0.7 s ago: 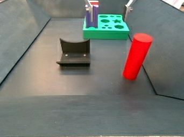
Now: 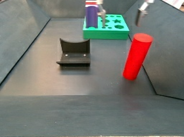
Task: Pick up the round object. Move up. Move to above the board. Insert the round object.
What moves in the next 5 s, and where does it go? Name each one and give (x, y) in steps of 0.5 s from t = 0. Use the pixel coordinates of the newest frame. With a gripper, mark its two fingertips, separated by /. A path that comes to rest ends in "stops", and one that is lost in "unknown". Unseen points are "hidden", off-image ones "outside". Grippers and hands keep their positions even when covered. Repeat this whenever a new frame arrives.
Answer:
red cylinder: (137, 56) (137, 56) (137, 56) (137, 56) (137, 56) (138, 56) (138, 55) (140, 50) (143, 34) (141, 20) (132, 12)
gripper: (105, 26)/(134, 25) (124, 32)/(154, 32) (125, 40)/(154, 40) (124, 52)/(151, 52) (125, 53)/(152, 52) (133, 53)/(145, 53) (133, 52)/(145, 52) (135, 46)/(148, 46) (137, 30)/(151, 30) (142, 7)/(156, 7) outside

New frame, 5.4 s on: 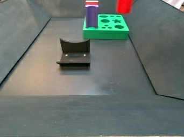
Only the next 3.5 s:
red cylinder: (124, 6) hidden hidden hidden (106, 4) (106, 6) (106, 8) (107, 10)
gripper: outside outside outside outside outside outside outside (102, 2)/(109, 2)

